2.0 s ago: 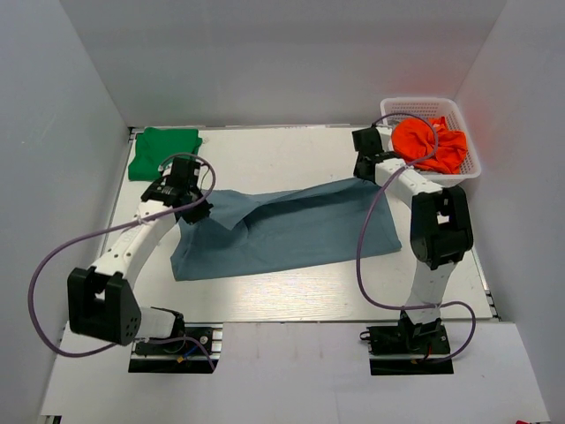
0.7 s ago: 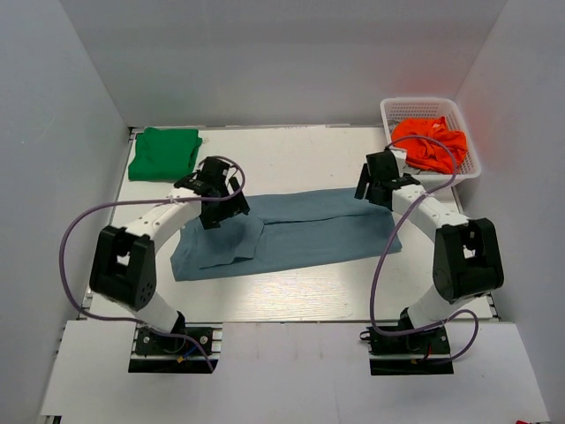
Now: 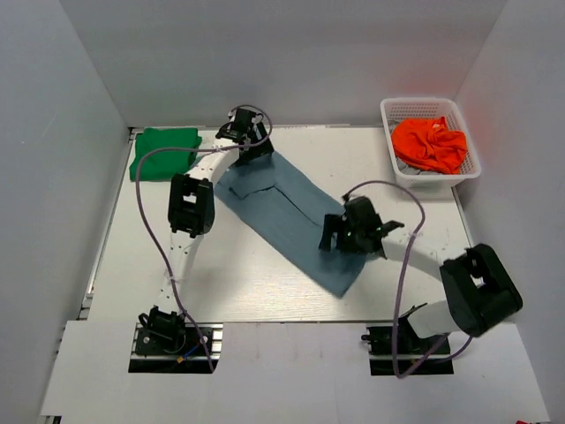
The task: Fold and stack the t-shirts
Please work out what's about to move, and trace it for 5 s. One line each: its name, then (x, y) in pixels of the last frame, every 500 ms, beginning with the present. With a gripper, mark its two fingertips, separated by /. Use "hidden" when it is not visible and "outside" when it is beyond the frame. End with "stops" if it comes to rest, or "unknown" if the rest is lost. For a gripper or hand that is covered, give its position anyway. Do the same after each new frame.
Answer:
blue-grey t-shirt: (290, 215) (289, 206) (289, 206) (289, 206) (289, 206) (289, 206) (288, 184) (288, 176) stops
robot's left gripper: (249, 164)/(271, 155) (291, 144)/(306, 134) (279, 140)/(300, 133) (249, 276)/(274, 272) (249, 297)/(267, 293) (263, 288)/(263, 288) (273, 227)/(273, 227) (260, 188)/(260, 188) (254, 181)/(261, 179) (231, 196)/(254, 186) (242, 226)/(256, 221)
robot's right gripper: (319, 247)/(343, 248) (275, 307)/(288, 290) (287, 268)/(309, 257) (324, 281)/(349, 281) (321, 287)/(341, 288) (327, 282)/(327, 282) (321, 217)/(321, 217) (322, 181)/(322, 181) (317, 166)/(323, 167) (319, 181)/(342, 185) (318, 212)/(335, 216)

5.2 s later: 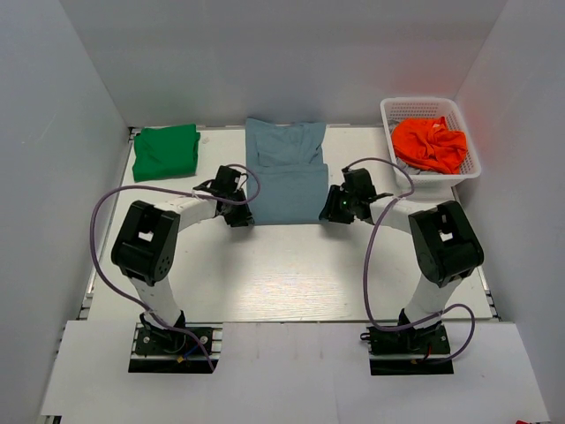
blue-grey t-shirt: (288, 173) (283, 183) (290, 205) (295, 221) (295, 218) (299, 207) (305, 196) (298, 217) (283, 250) (282, 238) (287, 226)
robot's left gripper: (248, 224)/(253, 222) (252, 235)/(252, 235) (254, 249)/(254, 249) (246, 231)/(246, 231) (247, 199)/(247, 199) (254, 177)/(254, 177) (276, 164)/(276, 164) (267, 202)/(267, 202) (246, 219)/(246, 219) (239, 206)/(239, 206) (229, 194)/(254, 185)
robot's right gripper: (320, 216)/(329, 218) (326, 220)/(326, 220) (342, 228)/(342, 228) (337, 214)/(337, 214) (339, 200)/(339, 200) (339, 181)/(339, 181) (346, 178)/(346, 178) (333, 195)/(333, 195) (317, 215)/(317, 215) (323, 207)/(323, 207) (324, 192)/(346, 199)

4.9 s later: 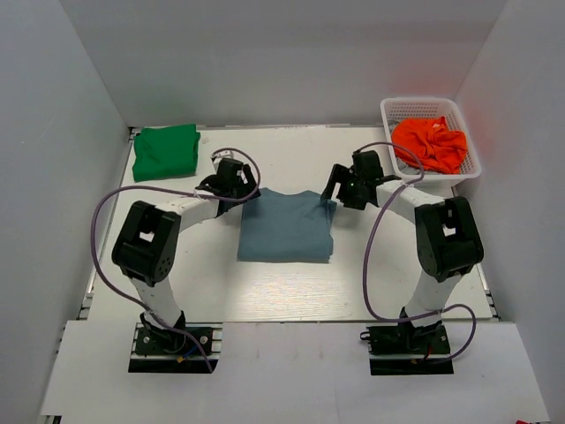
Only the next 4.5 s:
blue-grey t-shirt: (287, 226) (287, 226) (287, 226) (287, 221) (249, 185) (206, 156) (187, 136) (173, 132) (169, 147) (165, 149)
robot's left gripper: (234, 199)/(256, 191) (234, 210)/(259, 204) (243, 231)/(263, 230) (256, 218)/(256, 218) (220, 169)/(220, 169) (181, 137)/(181, 137) (171, 103)/(171, 103) (152, 105)/(152, 105) (122, 137)/(145, 138) (134, 130)/(161, 125)
robot's right gripper: (322, 196)/(343, 204) (311, 201)/(333, 205) (322, 206)/(344, 208) (332, 212)/(356, 213) (343, 210)/(369, 212) (346, 212)/(372, 214) (345, 210)/(371, 212) (345, 207)/(371, 210) (340, 205)/(366, 208) (339, 204)/(363, 207)

